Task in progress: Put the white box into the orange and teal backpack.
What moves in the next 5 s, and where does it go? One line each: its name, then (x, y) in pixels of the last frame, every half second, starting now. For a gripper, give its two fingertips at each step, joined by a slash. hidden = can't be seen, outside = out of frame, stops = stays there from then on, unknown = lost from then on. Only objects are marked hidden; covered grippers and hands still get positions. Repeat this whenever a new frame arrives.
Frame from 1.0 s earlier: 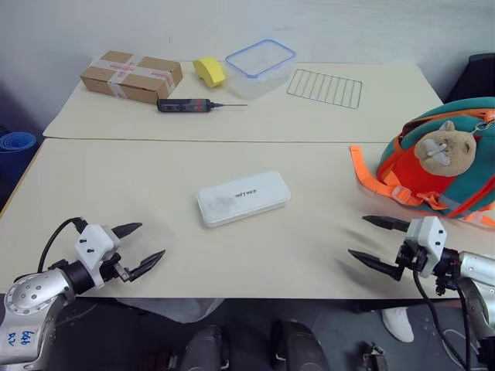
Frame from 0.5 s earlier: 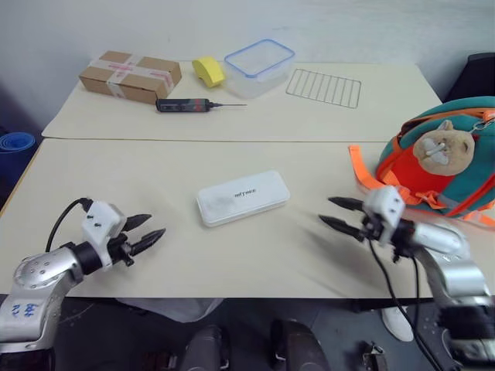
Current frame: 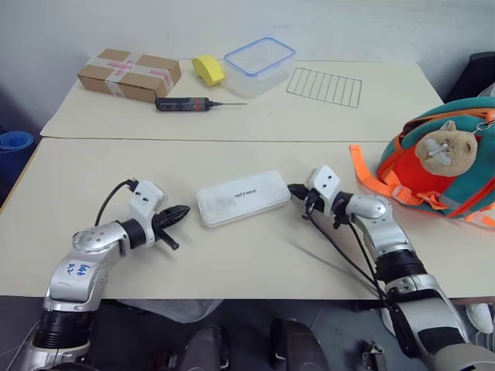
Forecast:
white plastic box: (244, 199) (251, 222) (259, 231) (265, 232) (268, 231) (269, 230) (270, 230) (267, 227) (265, 227) (259, 231) (256, 246)
left gripper: (189, 207)/(190, 209) (200, 221)/(202, 224) (210, 223)/(211, 226) (217, 217)/(219, 219) (217, 219)/(221, 219) (212, 224)/(219, 218) (207, 228)/(218, 217) (234, 228)/(244, 214) (244, 231)/(251, 223) (236, 235)/(241, 232) (230, 246)/(234, 250)
right gripper: (288, 186)/(288, 189) (300, 230)/(300, 233) (310, 238)/(310, 242) (315, 233)/(315, 236) (317, 227)/(317, 230) (318, 228)/(318, 231) (319, 228)/(319, 231) (316, 227)/(316, 230) (331, 231)/(328, 237) (411, 231)/(396, 243) (463, 198)/(458, 201)

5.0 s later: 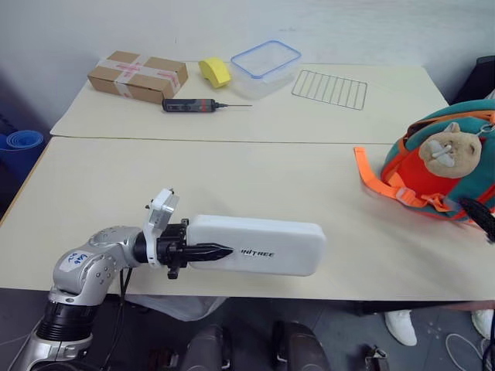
white plastic box: (256, 246) (242, 230) (204, 216) (171, 194) (231, 168) (288, 166) hidden hidden hidden hidden hidden
orange and teal backpack: (453, 161) (442, 153) (377, 168) (349, 201) (355, 201) (361, 198) (366, 197) (364, 192) (367, 189) stops
beige plush keychain: (448, 152) (412, 130) (323, 156) (303, 202) (308, 201) (311, 199) (312, 201) (313, 195) (319, 189) (299, 198) (279, 206)
left gripper: (230, 246)/(234, 250) (219, 233)/(222, 236) (186, 221)/(189, 223) (156, 200)/(157, 201) (210, 175)/(213, 178) (274, 168)/(277, 175) (329, 165)/(330, 181) (323, 154)/(317, 192) (316, 158)/(315, 202) (293, 174)/(295, 207) (271, 189)/(276, 212)
right gripper: (463, 198)/(458, 201) (401, 171)/(397, 175) (336, 199)/(329, 205) (335, 249)/(329, 258) (336, 247)/(331, 256) (334, 247)/(329, 255) (333, 245)/(329, 251) (332, 237)/(327, 243) (332, 230)/(327, 236) (334, 227)/(329, 232) (336, 224)/(332, 228)

